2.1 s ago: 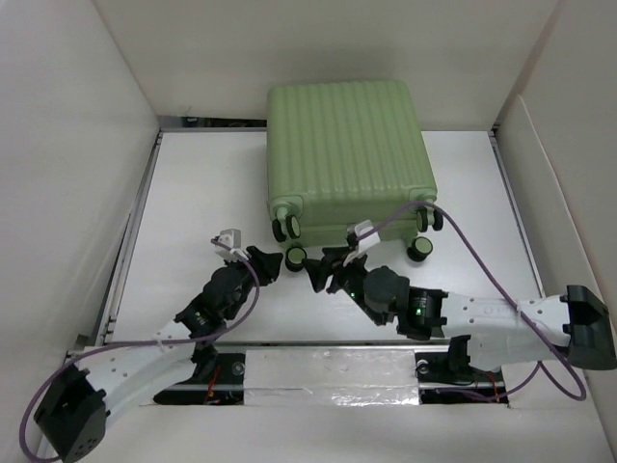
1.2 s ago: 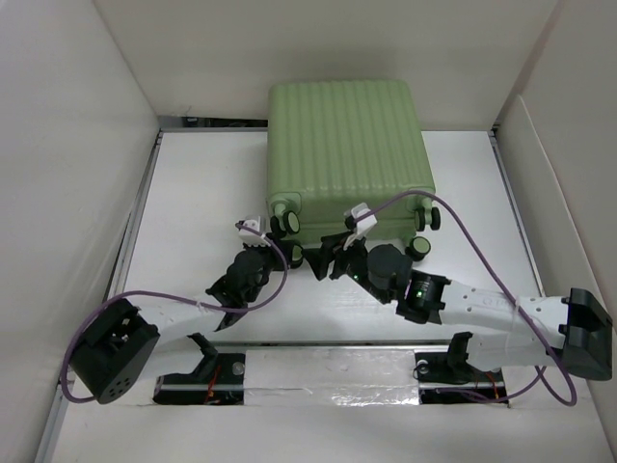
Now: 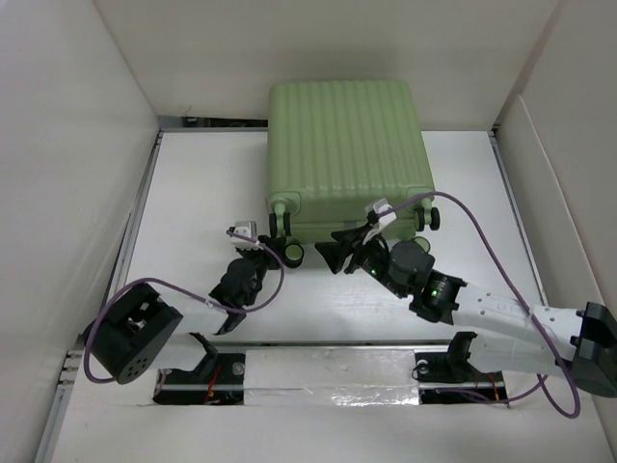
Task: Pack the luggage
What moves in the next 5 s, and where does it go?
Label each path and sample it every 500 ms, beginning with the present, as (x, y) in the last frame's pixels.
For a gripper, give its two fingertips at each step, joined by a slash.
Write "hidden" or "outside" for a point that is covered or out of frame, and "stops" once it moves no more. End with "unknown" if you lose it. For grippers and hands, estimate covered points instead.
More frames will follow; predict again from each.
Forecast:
green hard-shell suitcase: (349, 166) (349, 166) (348, 165) (347, 165) (347, 165) (347, 165) (342, 163) (337, 162) stops
robot's left gripper: (275, 236)/(283, 235) (276, 233)/(282, 233) (280, 231)/(283, 231) (277, 230)/(280, 229) (275, 229)/(278, 229) (273, 227)/(276, 227) (266, 226)/(269, 226) (264, 227)/(267, 226) (259, 225)/(262, 224) stops
robot's right gripper: (316, 242)/(330, 233) (310, 248)/(323, 238) (290, 245)/(311, 232) (263, 225)/(288, 215) (261, 222)/(280, 220) (282, 225)/(290, 223) (279, 215)/(300, 210) (251, 226)/(272, 219) (253, 226)/(265, 225) (338, 213)/(339, 213) (382, 225)/(415, 227)

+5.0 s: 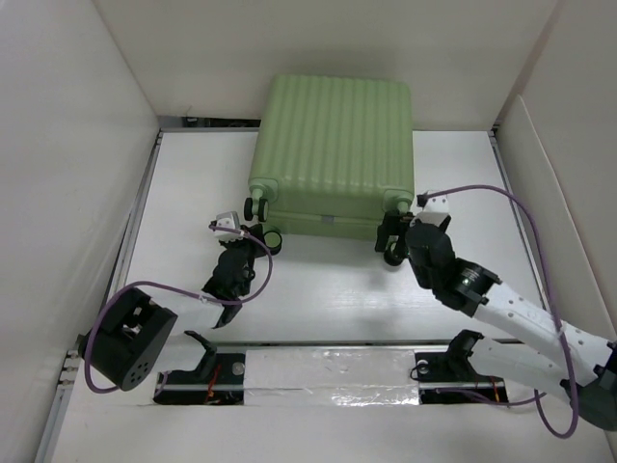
green hard-shell suitcase: (334, 161) (338, 159) (376, 168) (383, 171) (383, 171) (383, 171) (384, 170) (384, 170) (383, 169) (381, 171) (379, 172)
robot's left gripper: (257, 224)/(259, 223) (260, 224)/(263, 223) (254, 222)/(257, 221) (267, 226)/(270, 226) (299, 246)/(310, 250) (304, 233)/(313, 235) (304, 230)/(313, 232) (306, 231)/(311, 232) (297, 226)/(300, 226) (288, 221)/(291, 222) (287, 219)/(290, 219)
robot's right gripper: (382, 225)/(415, 227) (400, 214)/(417, 216) (442, 222)/(458, 225) (452, 223)/(468, 227) (450, 224)/(466, 227) (449, 224)/(465, 227) (449, 224)/(464, 227) (449, 224)/(464, 227) (448, 228)/(464, 231) (462, 199)/(492, 201) (366, 221)/(372, 218)

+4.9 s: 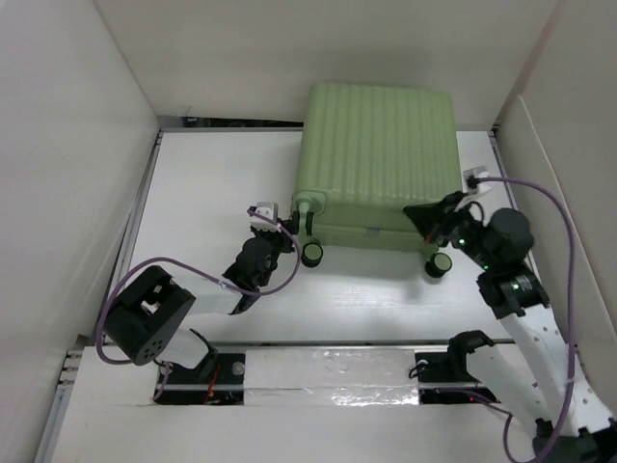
green hard-shell suitcase: (379, 172) (379, 172) (375, 170) (375, 170) (374, 168) (372, 163) (371, 158) (371, 157) (371, 157) (371, 157) (383, 161)
robot's left gripper: (287, 219)/(290, 219) (287, 220)/(290, 220) (283, 217)/(286, 217) (282, 217)/(286, 217) (282, 216)/(285, 216) (281, 214)/(284, 214) (280, 214)/(283, 214) (278, 212)/(281, 212) (271, 212)/(278, 211) (265, 219)/(270, 217) (291, 246)/(299, 245)
robot's right gripper: (402, 208)/(402, 208) (308, 224)/(327, 223) (297, 223)/(304, 227) (298, 219)/(303, 223) (300, 225)/(307, 231) (295, 215)/(301, 219) (311, 231)/(312, 232) (310, 179)/(337, 177) (281, 202)/(313, 189) (283, 207)/(309, 200) (318, 223)/(336, 220)

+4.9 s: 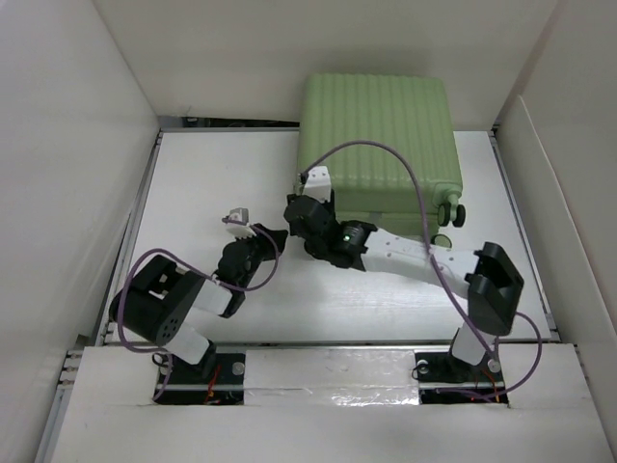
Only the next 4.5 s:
green hard-shell suitcase: (378, 159) (397, 168) (400, 168) (401, 168) (401, 168) (402, 168) (402, 169) (398, 173) (382, 188) (363, 203)
robot's left gripper: (280, 231)/(286, 230) (319, 255)/(330, 260) (335, 230)/(346, 234) (327, 242)/(339, 247) (337, 239)/(348, 244) (345, 242)/(348, 243) (330, 228)/(332, 229) (278, 210)/(304, 210) (236, 203)/(262, 195) (230, 202)/(254, 194)
robot's right gripper: (300, 212)/(318, 210) (346, 240)/(363, 236) (355, 244)/(372, 240) (358, 245)/(374, 241) (358, 245)/(374, 241) (362, 246)/(378, 242) (363, 250)/(379, 246) (354, 255)/(371, 248) (309, 264)/(327, 254) (278, 298)/(304, 270)

